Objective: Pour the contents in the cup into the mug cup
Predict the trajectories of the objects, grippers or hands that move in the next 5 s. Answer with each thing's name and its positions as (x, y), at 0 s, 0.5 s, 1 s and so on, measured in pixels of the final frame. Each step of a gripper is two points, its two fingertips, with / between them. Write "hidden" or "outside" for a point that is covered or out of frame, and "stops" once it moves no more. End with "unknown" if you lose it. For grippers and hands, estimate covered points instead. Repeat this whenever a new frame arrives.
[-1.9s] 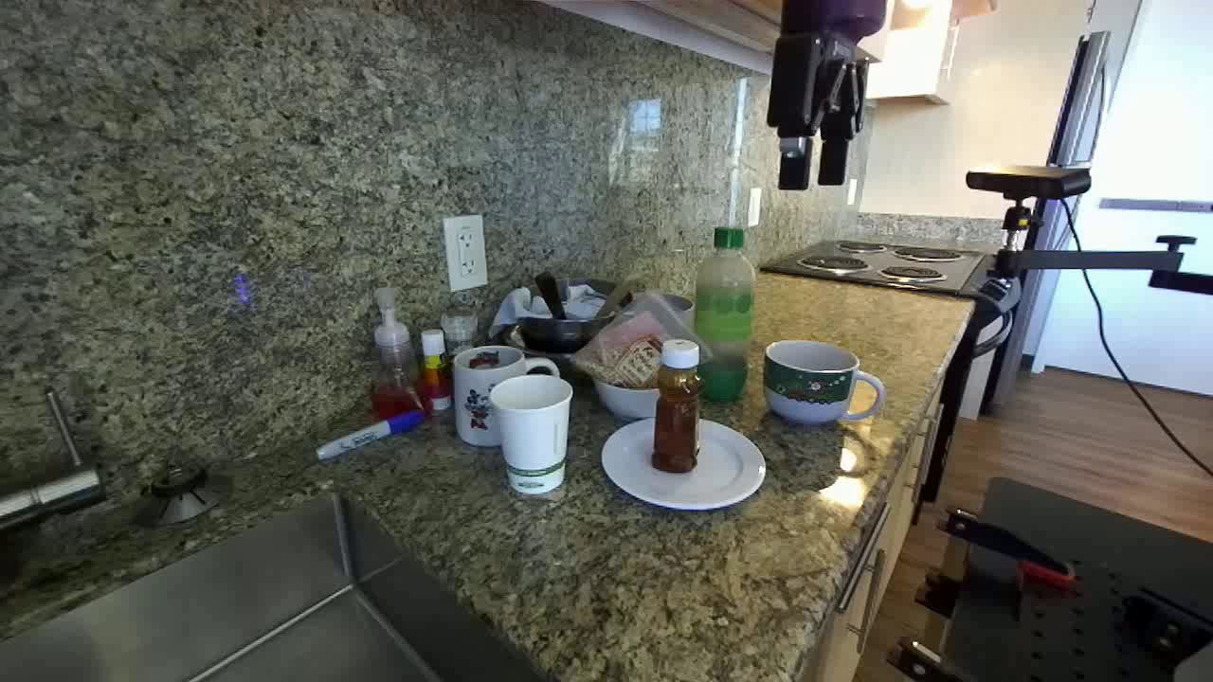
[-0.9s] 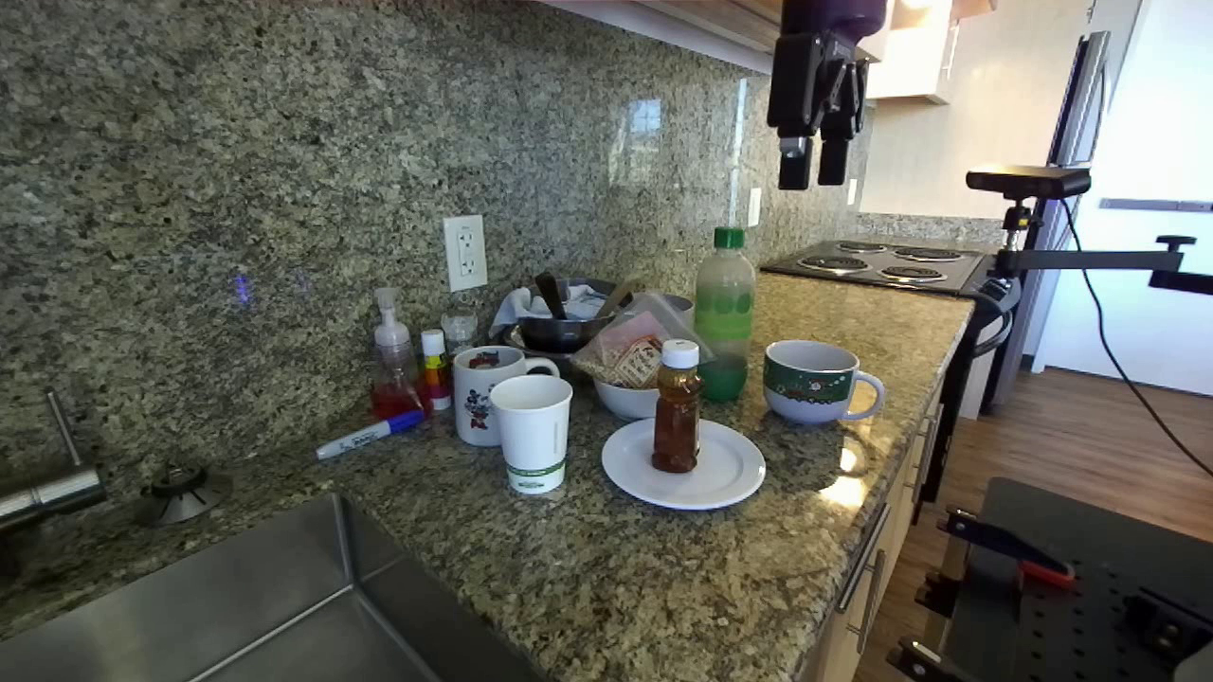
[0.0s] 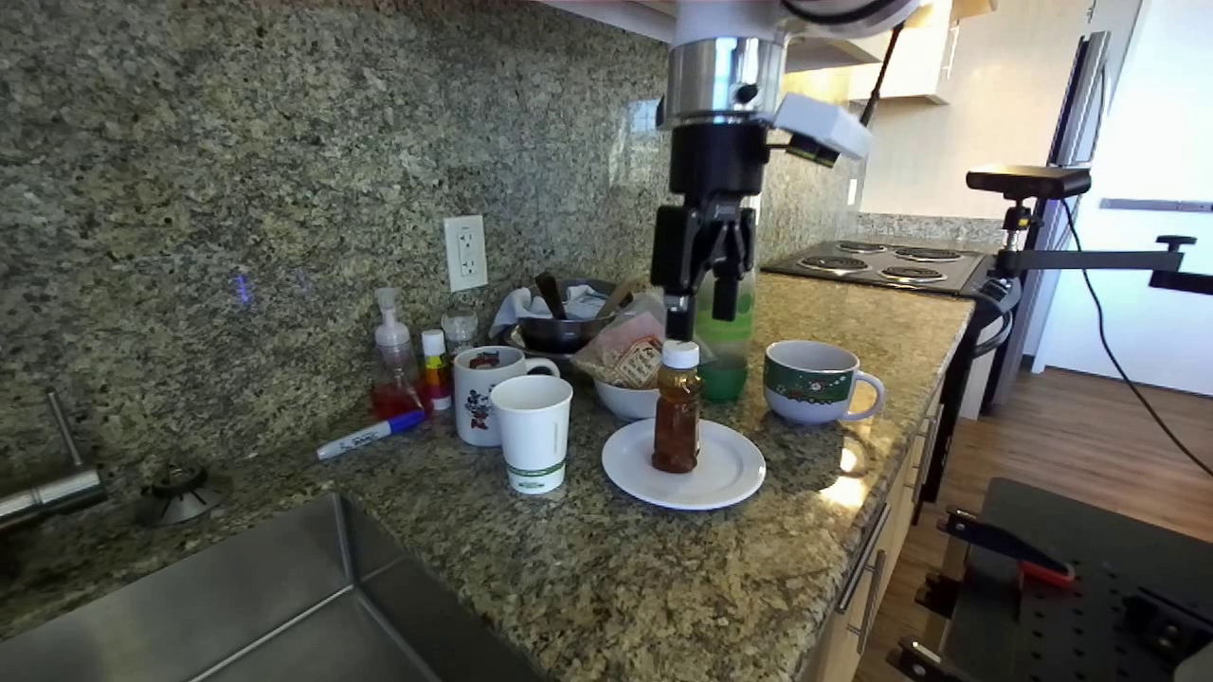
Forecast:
white paper cup with green stripe: (533, 434) (533, 434) (533, 434) (534, 431) (534, 428) (534, 428) (534, 428) (534, 426) (530, 417) (526, 407) (539, 353)
gripper: (720, 317)/(681, 334) (629, 375)/(582, 398) (592, 406)/(542, 432) (573, 391)/(520, 413) (572, 376)/(519, 396) (589, 372)/(534, 392) (590, 372)/(531, 391) (582, 393)/(529, 411) (563, 404)/(545, 410) (555, 394)/(552, 394) (569, 336)/(566, 336)

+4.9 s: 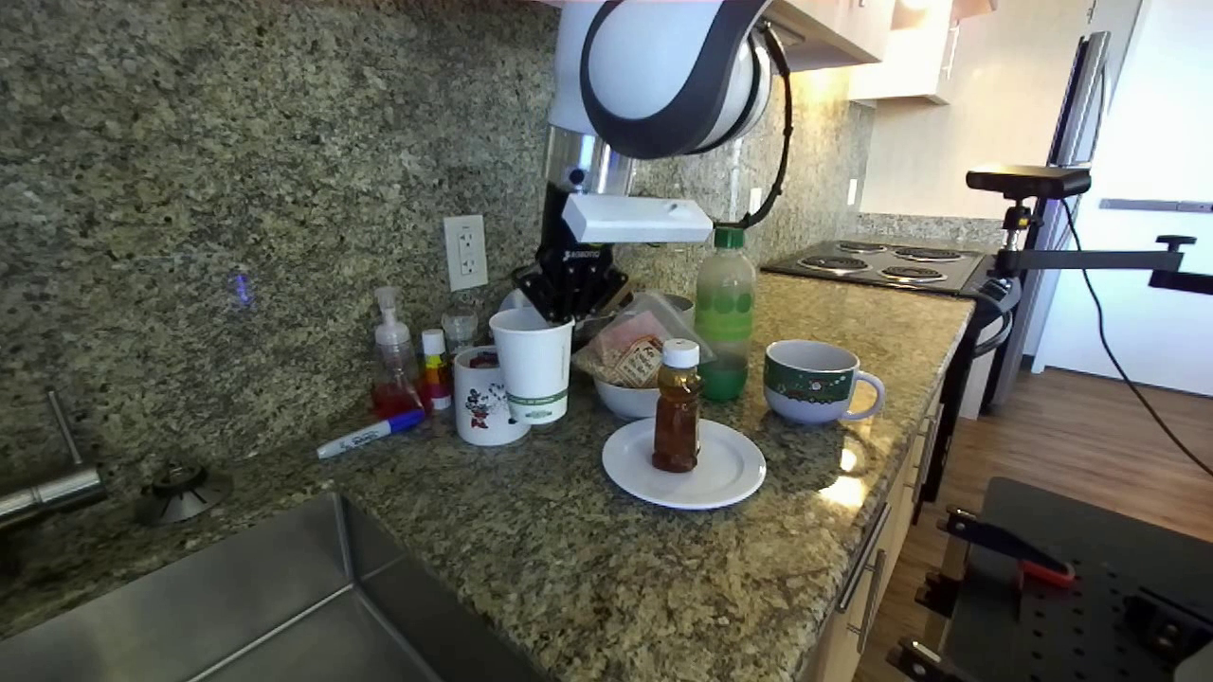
white paper cup with green stripe: (533, 364) (584, 290) (649, 265) (720, 247) (770, 248) (770, 250) (809, 238) (849, 241) (869, 263) (876, 293) (880, 316)
gripper: (562, 345)/(561, 345) (612, 271)/(610, 272) (666, 231)/(664, 231) (751, 236)/(749, 236) (800, 232)/(798, 232) (796, 235)/(794, 235) (833, 222)/(832, 223) (882, 220)/(880, 220) (896, 245)/(893, 246) (902, 274)/(900, 274) (900, 300)/(898, 301)

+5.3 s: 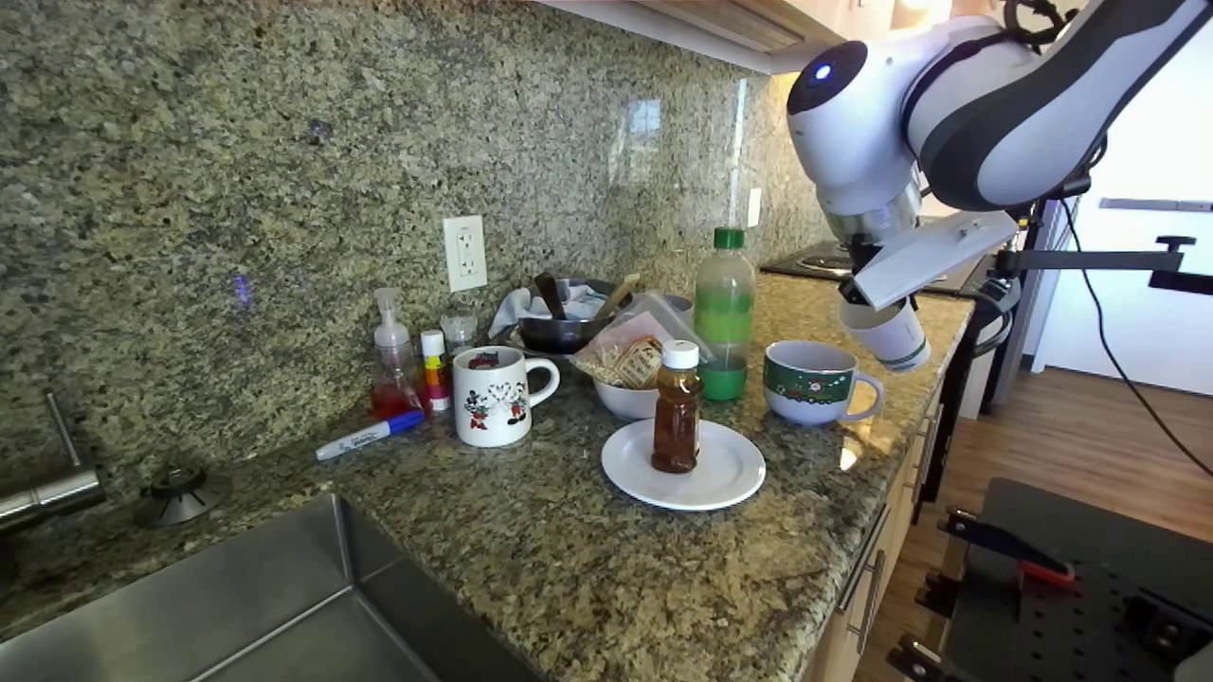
gripper: (906, 308)/(904, 309) (902, 305)/(900, 306) (889, 309)/(887, 310) (878, 291)/(876, 292) (863, 283)/(861, 285) (857, 284)/(856, 285) (853, 282)/(852, 283) (848, 286)/(847, 288) (838, 281)/(837, 283) (830, 261)/(829, 263) (834, 252)/(833, 253)

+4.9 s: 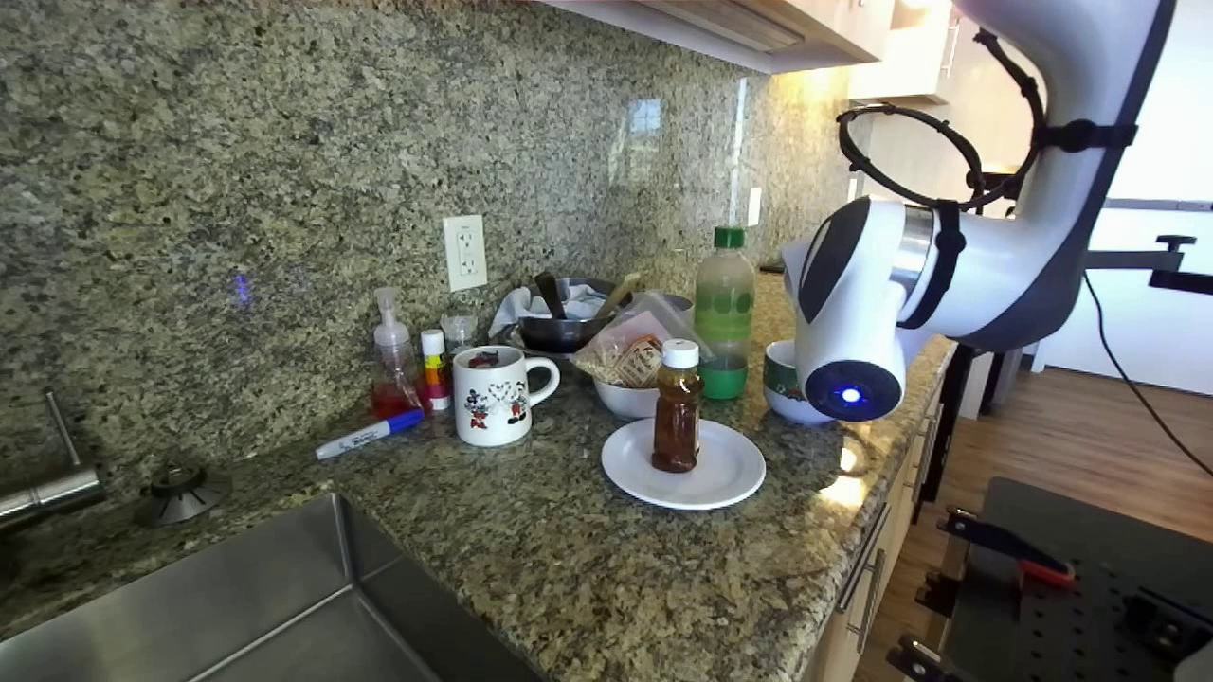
white paper cup with green stripe: hidden hidden hidden hidden hidden hidden hidden hidden (897, 218) (862, 212) (820, 212)
gripper: (834, 253)/(833, 255) (833, 247)/(832, 249) (824, 245)/(823, 247) (825, 246)/(824, 248) (824, 247)/(823, 249) (835, 244)/(834, 246) (868, 224)/(866, 226) (889, 206)/(887, 208) (917, 193)/(915, 195) (888, 195)/(886, 195) (848, 197)/(845, 197)

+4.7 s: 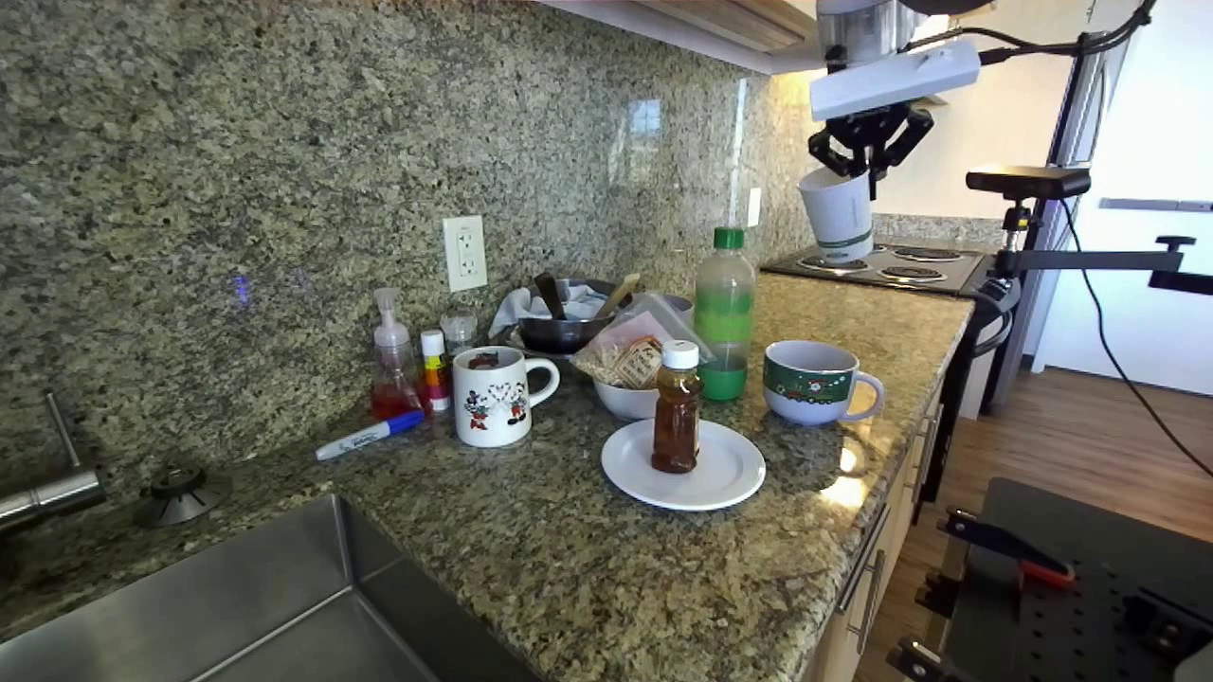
white paper cup with green stripe: (840, 214) (802, 211) (794, 212) (753, 229) (672, 262) (578, 324) (529, 391) (514, 442) (525, 453) (536, 444) (536, 444)
gripper: (867, 197)/(865, 197) (831, 199)/(829, 199) (823, 203)/(821, 202) (808, 211)/(806, 210) (700, 253)/(698, 253) (602, 302)/(600, 302) (545, 377)/(543, 377) (543, 426)/(541, 426) (552, 433)/(550, 434) (560, 423)/(558, 424) (565, 422)/(551, 428)

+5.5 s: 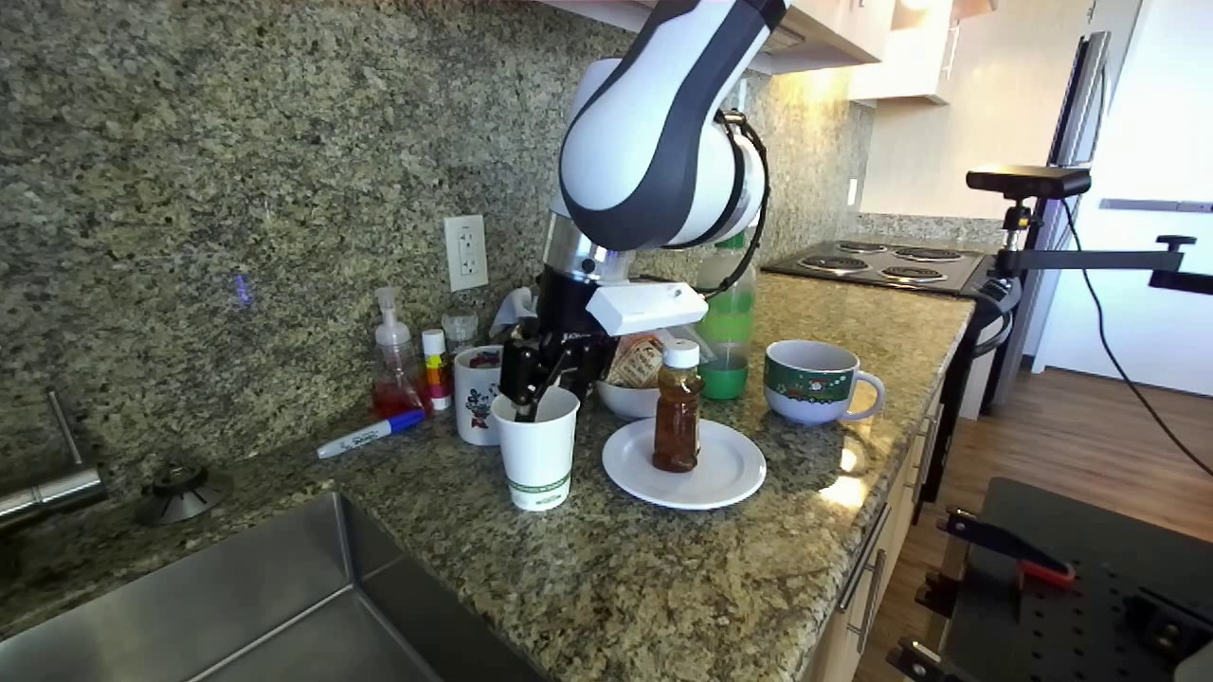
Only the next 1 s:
gripper: (570, 412)/(525, 427) (564, 343)/(503, 348) (626, 258)/(569, 249)

